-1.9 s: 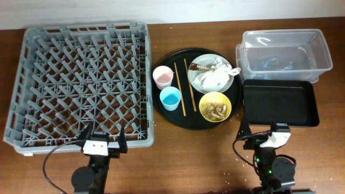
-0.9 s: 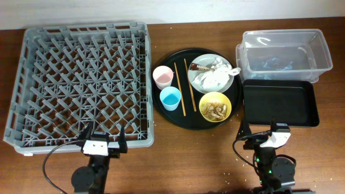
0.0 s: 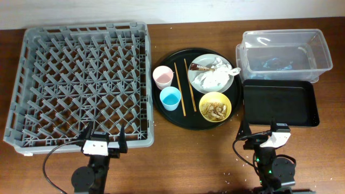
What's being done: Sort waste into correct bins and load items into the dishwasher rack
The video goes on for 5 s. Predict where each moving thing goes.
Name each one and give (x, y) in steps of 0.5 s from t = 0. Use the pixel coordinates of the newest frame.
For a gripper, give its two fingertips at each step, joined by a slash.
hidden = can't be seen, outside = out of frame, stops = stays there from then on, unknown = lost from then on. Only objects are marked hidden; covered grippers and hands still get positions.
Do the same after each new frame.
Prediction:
crumpled white napkin: (216, 75) (216, 75) (216, 75) (216, 75) (216, 75) (216, 75) (216, 75) (216, 76) (215, 77) (220, 74) (261, 41)
robot's left gripper: (92, 122)/(122, 124) (94, 121)/(123, 124) (82, 116)/(116, 119) (71, 106)/(109, 110) (67, 83)/(104, 85) (81, 77)/(112, 79) (90, 77)/(119, 79) stops
robot's right gripper: (244, 116)/(271, 117) (243, 115)/(270, 116) (248, 113)/(281, 108) (251, 106)/(288, 98) (239, 82)/(272, 67) (220, 68)/(246, 60) (202, 69)/(223, 62) (203, 77)/(221, 70) (209, 76)/(218, 73) (215, 69)/(215, 69) (266, 31)/(266, 31)

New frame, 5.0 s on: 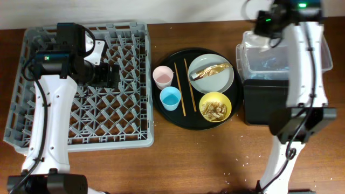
crumpled white napkin: (261, 41) (266, 59) (268, 61) stops
brown and gold coffee wrapper: (211, 71) (211, 71) (211, 71) (210, 72) (209, 73) (208, 72) (206, 74) (268, 30) (260, 58) stops
robot's right gripper: (266, 31)/(266, 31) (255, 38)/(280, 46) (219, 35)/(242, 44) (205, 68)/(222, 74) (205, 72)/(219, 77) (199, 63)/(217, 71) (207, 71)/(207, 71) (268, 29)/(268, 29) (264, 36)/(277, 50) (246, 31)/(265, 43) (201, 81)/(222, 81)

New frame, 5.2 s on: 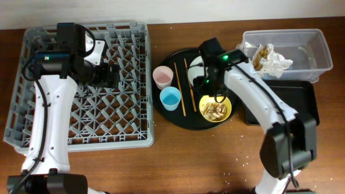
yellow bowl: (215, 107) (215, 107) (215, 107) (216, 104) (230, 96) (250, 92) (254, 92) (259, 86) (269, 82) (277, 80) (276, 81)
food scraps: (215, 110) (215, 110) (214, 111) (216, 108) (230, 99) (253, 96) (260, 100) (264, 101) (269, 106) (274, 109) (274, 109)
robot's right gripper: (198, 95)/(215, 94) (195, 109)/(208, 107) (196, 109)/(202, 108) (201, 110)/(201, 110) (208, 93)/(208, 93) (239, 87)/(239, 87) (253, 90)/(253, 90) (255, 82)/(255, 82) (277, 79)/(277, 79) stops

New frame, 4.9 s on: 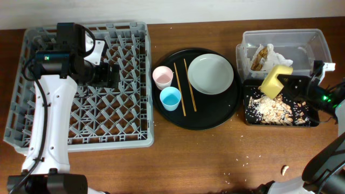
yellow bowl: (276, 81) (278, 79) (243, 81) (214, 96) (214, 104) (213, 106) stops
blue cup: (170, 99) (170, 99) (170, 99) (170, 99) (170, 99) (170, 99) (170, 99) (170, 101) (178, 90) (185, 71) (178, 69)
robot's left gripper: (90, 77)/(119, 79) (90, 77)/(119, 79) (90, 77)/(119, 79) (90, 77)/(119, 79) (90, 77)/(119, 79) (90, 77)/(119, 79) (90, 77)/(119, 79) (90, 77)/(119, 79) (92, 71)/(121, 73) (142, 66)/(156, 68) (165, 68)/(164, 63)
robot's right gripper: (279, 76)/(279, 76) (281, 73)/(281, 73) (254, 72)/(254, 72) (198, 102)/(198, 102) (204, 104)/(204, 104) (188, 94)/(198, 93) (175, 96)/(182, 96) (178, 101)/(178, 101) (189, 89)/(189, 89) (196, 71)/(196, 71) (188, 70)/(188, 70)

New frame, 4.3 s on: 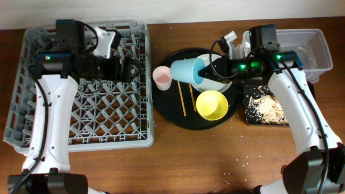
blue cup: (187, 71) (181, 70) (175, 68) (171, 67) (158, 63) (131, 66) (126, 87) (134, 109) (133, 113) stops
robot's left gripper: (121, 67)/(143, 69) (157, 66)/(159, 63) (174, 73)/(173, 69) (174, 73)/(173, 69) (162, 68)/(162, 64) (118, 73)/(130, 70) (113, 95)/(130, 97) (123, 112)/(139, 114) (121, 109)/(143, 112) (116, 86)/(139, 86) (116, 86)/(139, 86)
robot's right gripper: (199, 74)/(199, 74) (193, 70)/(193, 70) (181, 69)/(181, 69) (180, 69)/(181, 69) (178, 69)/(184, 70) (179, 71)/(190, 73) (181, 71)/(193, 73) (182, 73)/(194, 75) (180, 74)/(193, 76) (170, 80)/(182, 82) (167, 79)/(178, 82)

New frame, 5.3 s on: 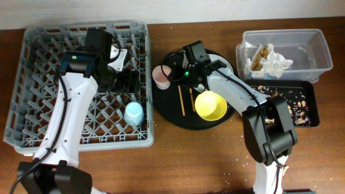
pink cup: (162, 77) (170, 69) (176, 63) (176, 64) (169, 64) (160, 67) (158, 68) (159, 68) (150, 69) (135, 70) (131, 76)
robot's left gripper: (116, 86)/(139, 86) (116, 88)/(141, 88) (153, 81)/(168, 82) (161, 76)/(170, 78) (158, 73)/(163, 73) (160, 74)/(165, 74) (160, 74)/(165, 75) (159, 75)/(165, 76) (148, 77)/(159, 77) (111, 72)/(129, 73) (124, 84)/(140, 85)
robot's right gripper: (168, 78)/(176, 80) (174, 84)/(175, 84) (184, 68)/(184, 68) (184, 66)/(184, 66) (176, 70)/(176, 70) (164, 69)/(164, 69) (165, 72)/(165, 72) (164, 70)/(166, 72) (166, 69)/(176, 75) (168, 77)/(181, 82) (169, 81)/(183, 86)

